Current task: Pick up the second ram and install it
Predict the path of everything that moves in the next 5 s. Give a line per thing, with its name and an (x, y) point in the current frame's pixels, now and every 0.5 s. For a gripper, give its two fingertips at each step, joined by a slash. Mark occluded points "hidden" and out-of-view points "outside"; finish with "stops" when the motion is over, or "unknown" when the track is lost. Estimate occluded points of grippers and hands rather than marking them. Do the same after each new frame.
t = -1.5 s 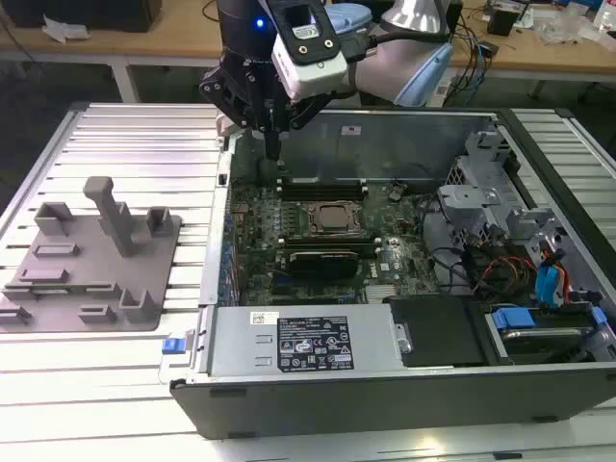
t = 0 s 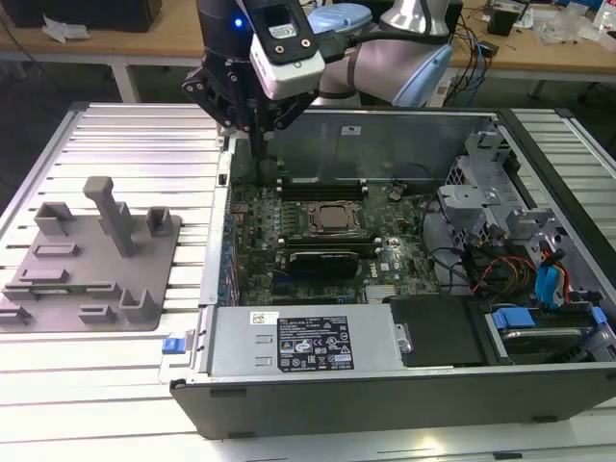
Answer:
gripper: (259, 172)/(259, 172) (250, 172)/(250, 172) (241, 172)/(241, 172) (236, 172)/(236, 172) (230, 172)/(230, 172) (217, 173)/(217, 173) (209, 173)/(209, 173) (201, 173)/(201, 173) (186, 173)/(186, 173) (176, 173)/(176, 173) (165, 173)/(165, 173)

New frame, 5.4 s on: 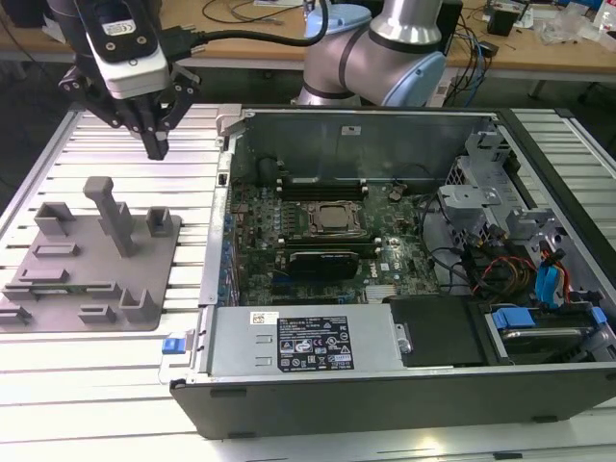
gripper: (162, 173)/(162, 173) (152, 173)/(152, 173) (145, 173)/(145, 173) (129, 173)/(129, 173) (111, 174)/(111, 174) (101, 174)/(101, 174) (88, 174)/(88, 174) (77, 174)/(77, 174) (64, 174)/(64, 174) (56, 180)/(56, 180) (52, 189)/(52, 189)

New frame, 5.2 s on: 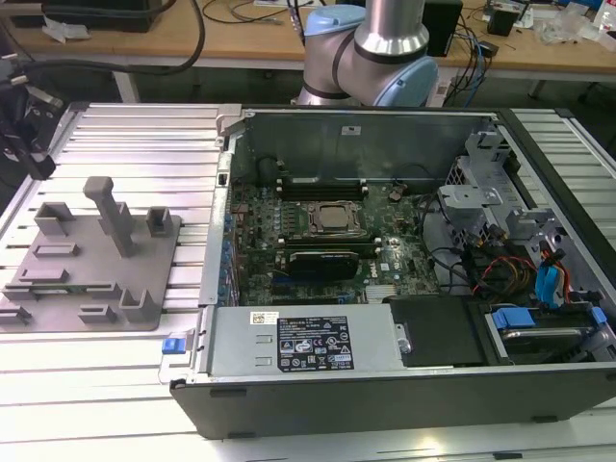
gripper: (51, 192)/(51, 192) (48, 200)/(48, 200) (43, 211)/(43, 211) (40, 220)/(40, 220) (37, 228)/(37, 228) (35, 235)/(35, 235) stops

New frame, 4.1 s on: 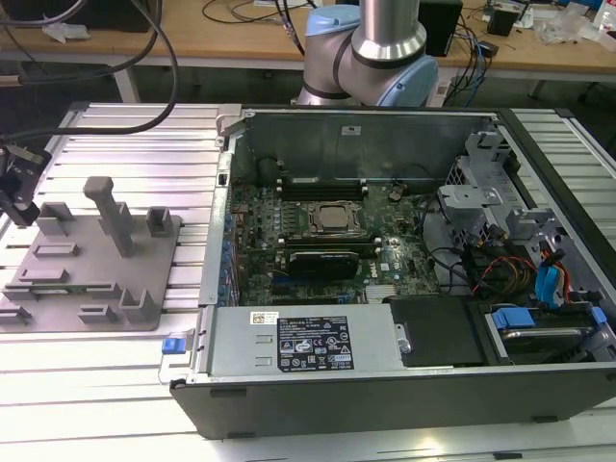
gripper: (35, 236)/(35, 236) (34, 236)/(34, 236) (33, 237)/(33, 237) (32, 238)/(32, 238) (32, 239)/(32, 239) (31, 240)/(31, 240) (30, 241)/(30, 241) (30, 243)/(30, 243) (29, 245)/(29, 245) (30, 247)/(30, 247) (33, 252)/(33, 252)

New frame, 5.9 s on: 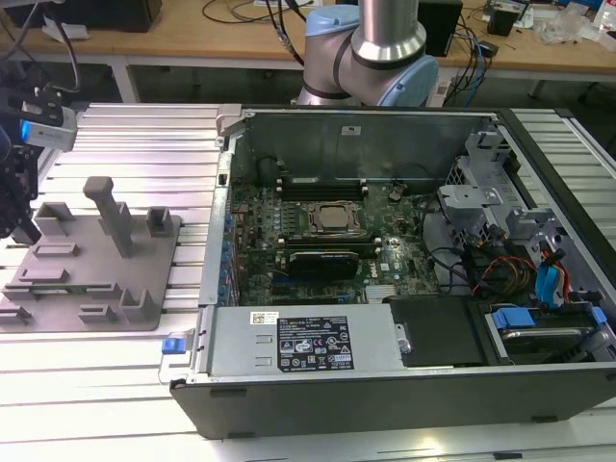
gripper: (35, 255)/(35, 255) (36, 258)/(36, 258) (38, 260)/(38, 260) (39, 262)/(39, 262) (42, 267)/(42, 267) (46, 274)/(46, 274) (48, 280)/(48, 280) (50, 285)/(50, 285) (49, 289)/(49, 289) (50, 292)/(50, 292) (50, 292)/(50, 294)

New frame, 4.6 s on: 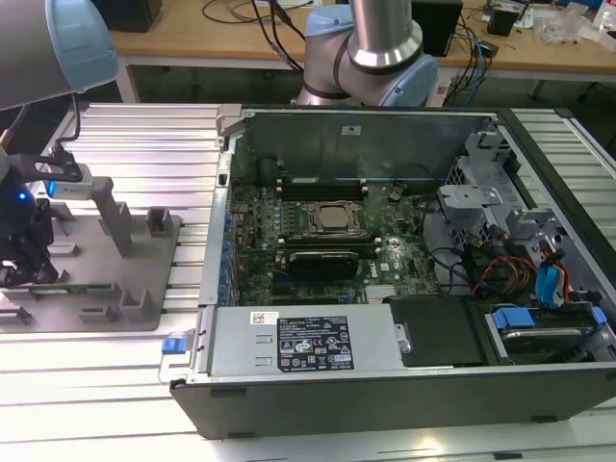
gripper: (50, 293)/(50, 293) (51, 289)/(49, 297) (51, 287)/(46, 304) (52, 291)/(47, 308) (53, 292)/(49, 308) (54, 290)/(50, 306) (53, 293)/(50, 303) (53, 293)/(50, 303) (52, 298)/(52, 298) stops

